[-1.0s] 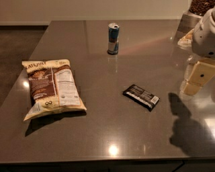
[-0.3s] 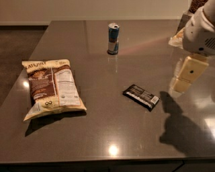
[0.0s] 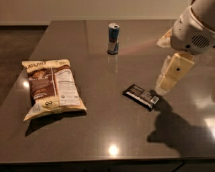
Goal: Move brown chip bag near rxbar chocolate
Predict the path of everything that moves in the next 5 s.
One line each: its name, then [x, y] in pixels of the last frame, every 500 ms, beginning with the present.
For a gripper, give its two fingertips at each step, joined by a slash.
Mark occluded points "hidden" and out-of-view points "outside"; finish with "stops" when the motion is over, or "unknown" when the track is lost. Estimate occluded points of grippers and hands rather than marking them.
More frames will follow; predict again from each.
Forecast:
brown chip bag: [53, 88] [53, 88] [53, 88] [53, 88] [53, 88] [53, 88] [53, 88] [59, 85] [75, 81] [90, 80] [99, 81]
robot gripper: [161, 93]/[158, 44] [127, 99]/[129, 51] [96, 105]/[103, 58] [70, 111]/[81, 64] [51, 115]/[63, 70] [45, 117]/[56, 77] [48, 113]/[56, 86] [63, 98]/[65, 90] [80, 86]/[82, 81] [96, 83]/[97, 78] [105, 82]/[107, 78]

